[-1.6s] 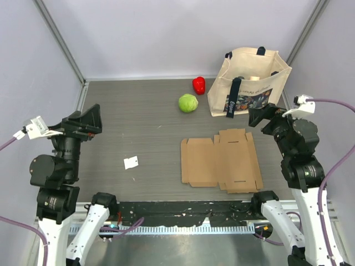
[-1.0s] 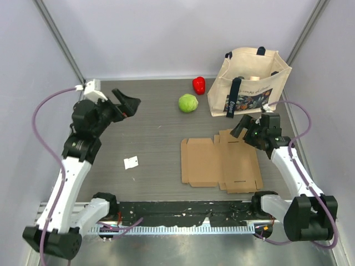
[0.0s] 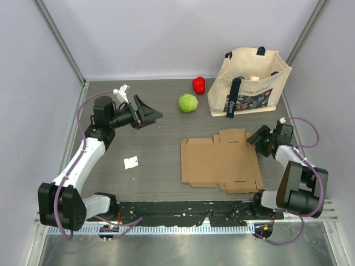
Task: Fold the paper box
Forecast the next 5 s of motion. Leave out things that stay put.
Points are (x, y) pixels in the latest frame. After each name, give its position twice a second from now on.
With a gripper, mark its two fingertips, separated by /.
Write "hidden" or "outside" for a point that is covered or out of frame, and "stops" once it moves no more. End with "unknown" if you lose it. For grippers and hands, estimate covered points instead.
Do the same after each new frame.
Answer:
brown cardboard box: (222, 161) (203, 159) (187, 158) (186, 160) (186, 159) (184, 158) (182, 158) (183, 159) (184, 159) (185, 159) (182, 156)
robot's left gripper: (155, 120)/(162, 114) (157, 119)/(162, 113) (157, 117)/(168, 114) (167, 129)/(175, 128) (176, 131)/(176, 131) (177, 132)/(177, 132) (163, 120)/(170, 121) (184, 103)/(184, 103) (182, 109)/(182, 109) (189, 122)/(190, 122) (183, 125)/(189, 125)
robot's right gripper: (247, 141)/(255, 148) (218, 135)/(218, 135) (199, 126)/(199, 126) (197, 123)/(197, 123) (195, 124)/(196, 123) (193, 123)/(195, 121) (194, 122)/(194, 122) (194, 125)/(194, 125) (194, 125)/(194, 125) stops

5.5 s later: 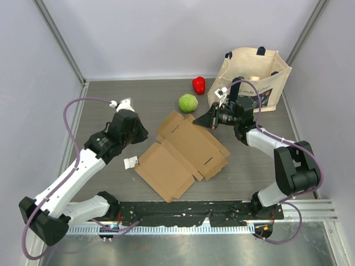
brown cardboard box: (182, 156) (182, 156) (184, 157) (188, 161) (192, 162) (194, 166) (194, 167) (193, 167) (192, 165) (192, 163) (190, 158)
robot's left gripper: (147, 132)/(147, 132) (156, 132)/(156, 132) (163, 142)/(163, 142) (162, 145)/(168, 141) (171, 121)/(180, 120) (177, 122)/(186, 125) (183, 126)/(188, 129) (183, 128)/(185, 128) (181, 128)/(181, 128) (178, 125)/(178, 125) (178, 122)/(179, 122)
robot's right gripper: (193, 122)/(193, 122) (193, 122)/(193, 122) (193, 122)/(193, 122) (192, 128)/(193, 128) (195, 128)/(195, 128) (194, 131)/(194, 131) (193, 131)/(193, 131) (192, 131)/(193, 130) (204, 115)/(212, 115) (200, 114)/(205, 128) (198, 122)/(199, 135)

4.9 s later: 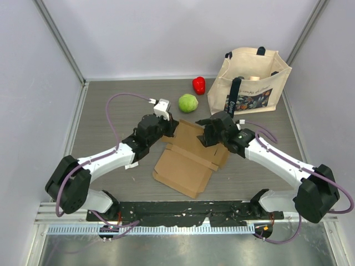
brown cardboard box: (190, 157) (191, 158) (193, 158) (201, 156) (204, 156) (206, 156) (208, 157) (210, 159) (214, 159) (213, 156) (210, 155)
robot's left gripper: (178, 122)/(178, 122) (180, 122)/(180, 122) (180, 123)/(180, 123) (163, 128)/(171, 129) (152, 136)/(157, 134) (172, 136)/(174, 136) (183, 142)/(186, 142) (176, 140)/(183, 141) (182, 144)/(188, 146) (177, 142)/(184, 144) (175, 143)/(184, 146)
robot's right gripper: (197, 123)/(199, 136) (202, 124)/(202, 132) (201, 127)/(201, 132) (202, 128)/(202, 129) (202, 126)/(202, 126) (204, 127)/(204, 127) (204, 127)/(204, 128) (204, 131)/(204, 131) (207, 133)/(207, 134) (203, 128)/(203, 129) (204, 131)/(204, 132)

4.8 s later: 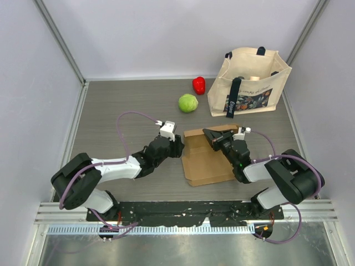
brown cardboard box: (210, 155) (210, 155) (209, 155) (206, 156) (204, 157) (203, 157) (202, 158) (201, 157) stops
robot's left gripper: (175, 142)/(184, 145) (176, 144)/(186, 147) (178, 139)/(187, 141) (182, 135)/(183, 135) (179, 137)/(181, 137) (180, 134)/(181, 134) (168, 144)/(180, 146) (157, 139)/(171, 140) (167, 142)/(178, 143) (174, 139)/(181, 140) (175, 137)/(176, 138)
robot's right gripper: (203, 130)/(203, 130) (204, 132)/(204, 132) (203, 129)/(203, 130) (202, 129)/(202, 130) (200, 131)/(200, 132) (201, 131)/(200, 132) (199, 132)/(199, 134) (198, 131)/(200, 139) (202, 128)/(211, 131) (225, 138)/(237, 141) (223, 124)/(234, 127)

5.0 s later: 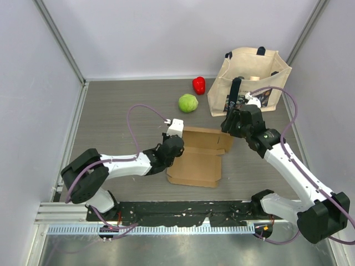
robot's left gripper: (175, 137)/(176, 137) (173, 138)/(173, 138) (171, 138)/(172, 138) (172, 139)/(172, 139) (170, 141)/(171, 141) (168, 140)/(168, 140) stops
robot's right gripper: (222, 125)/(233, 128) (216, 131)/(226, 134) (215, 132)/(221, 137) (212, 125)/(215, 130) (213, 130)/(214, 132) (220, 139)/(226, 143) (220, 150)/(220, 150) (219, 146)/(219, 147) (221, 147)/(221, 147) (215, 147)/(215, 147) (209, 147)/(209, 147)

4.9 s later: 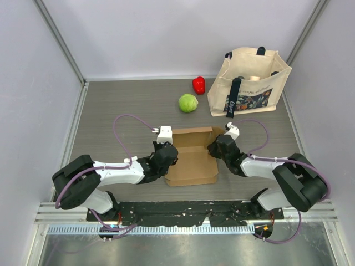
robot's right gripper: (209, 147)/(209, 147) (211, 149)/(212, 149) (222, 138)/(232, 140) (217, 139)/(217, 139) (211, 145)/(212, 145) (207, 145)/(209, 145) (218, 133)/(228, 135) (226, 133)/(232, 133) (210, 142)/(215, 140) (209, 146)/(216, 143) (205, 143)/(212, 139)

